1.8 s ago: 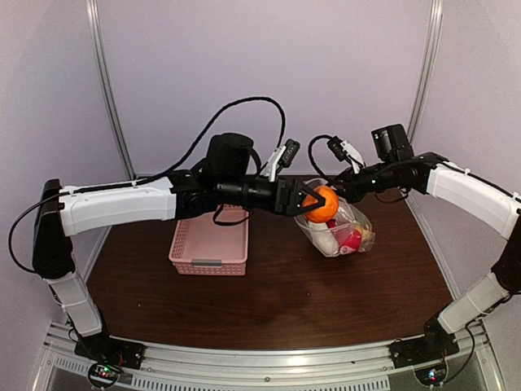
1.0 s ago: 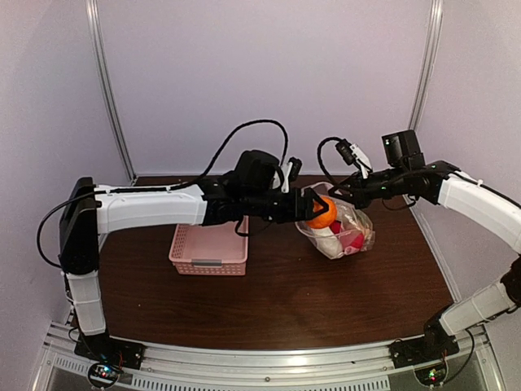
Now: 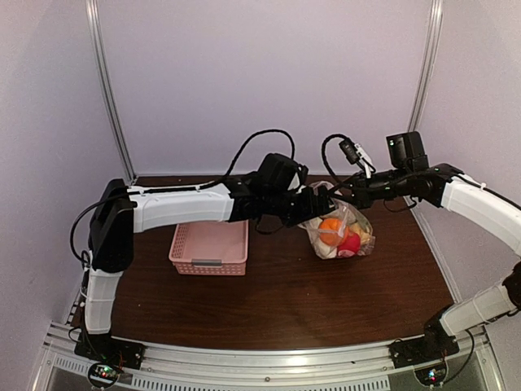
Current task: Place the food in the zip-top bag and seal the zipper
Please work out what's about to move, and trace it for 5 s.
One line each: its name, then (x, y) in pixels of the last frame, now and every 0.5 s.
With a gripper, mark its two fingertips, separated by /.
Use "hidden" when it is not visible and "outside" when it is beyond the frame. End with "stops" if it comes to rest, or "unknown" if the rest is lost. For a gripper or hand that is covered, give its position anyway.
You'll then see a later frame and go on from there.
orange: (333, 231) (339, 238) (333, 262) (326, 261) (324, 258) (324, 257) (323, 256) (321, 253) (320, 253) (320, 250) (319, 247)
clear zip-top bag: (339, 224) (338, 233) (347, 259) (338, 254) (334, 250) (333, 248) (333, 247) (327, 245) (324, 244) (322, 243) (322, 239)
long white vegetable: (324, 243) (331, 250) (348, 284) (335, 283) (325, 280) (323, 279) (324, 279) (316, 273) (311, 271) (311, 268) (314, 263)
red fruit: (348, 244) (354, 250) (354, 270) (351, 275) (346, 277) (344, 277) (345, 274) (337, 274) (331, 274) (332, 272) (339, 267)
robot's left gripper: (312, 217)/(338, 207) (307, 180)/(333, 188) (274, 217)/(289, 239) (310, 240)/(318, 269) (304, 221)/(317, 242) (305, 217)/(311, 233) (302, 227)/(304, 232) (290, 219)/(290, 219) (288, 215)/(288, 215) (288, 215)/(288, 215) (279, 210)/(279, 210)
robot's right gripper: (329, 193)/(329, 193) (341, 193)/(341, 193) (356, 191)/(356, 190) (348, 196)/(348, 196) (348, 195)/(348, 194) (348, 196)/(348, 196) (348, 198)/(348, 197) (374, 209)/(374, 193) (388, 260)/(386, 235) (374, 241)/(375, 228) (386, 201)/(386, 200)

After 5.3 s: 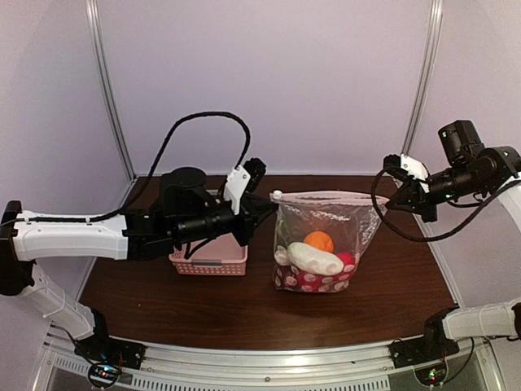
orange: (318, 245) (318, 248) (317, 251) (317, 253) (317, 253) (317, 253) (314, 253) stops
red fruit: (344, 263) (343, 266) (342, 268) (342, 270) (342, 270) (342, 270) (339, 270) stops
robot's left gripper: (276, 205)/(277, 205) (279, 219)/(293, 238) (283, 213)/(291, 228) (279, 208)/(284, 218) (279, 206)/(282, 212) (283, 203)/(283, 204) (280, 204)/(280, 204) (279, 205)/(279, 205) (279, 205)/(279, 205) (277, 207)/(277, 207) (270, 208)/(270, 208)
robot's right gripper: (388, 206)/(388, 204) (387, 214)/(387, 213) (387, 216)/(387, 214) (386, 217)/(386, 214) (386, 217)/(386, 214) (383, 217)/(383, 203) (324, 195)/(324, 177) (283, 203)/(283, 191) (277, 201)/(277, 196) (280, 201)/(280, 199) (313, 203)/(313, 201)

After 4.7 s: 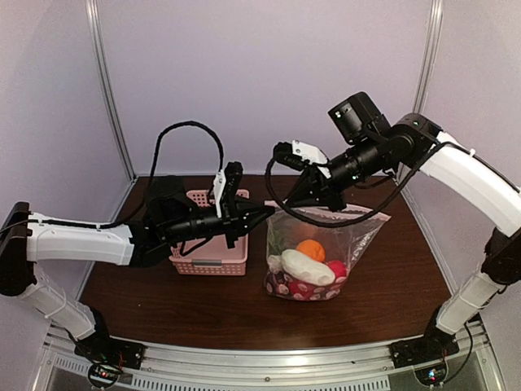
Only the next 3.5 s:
orange: (309, 253) (310, 251) (311, 251) (312, 251) (311, 227) (321, 217) (324, 221) (324, 222)
clear zip-top bag: (318, 248) (317, 246) (317, 247) (317, 246) (317, 218) (323, 223) (323, 236) (322, 239)
long white vegetable: (308, 267) (309, 264) (310, 264) (310, 264) (309, 234) (313, 234) (314, 246) (313, 250)
red fruit: (335, 271) (336, 267) (337, 268) (338, 268) (334, 244) stops
robot's left gripper: (273, 208)/(273, 208) (270, 208)/(270, 208) (269, 208)/(269, 208) (268, 209)/(268, 209) (287, 166)/(287, 166) (283, 192)/(285, 194) (254, 214)/(265, 228) (170, 162)/(200, 178)
robot's right gripper: (290, 203)/(290, 201) (332, 203)/(332, 201) (367, 208)/(367, 205) (377, 211)/(377, 208) (377, 183)/(378, 181) (373, 210)/(374, 206) (382, 242)/(387, 207) (378, 164)/(405, 155)

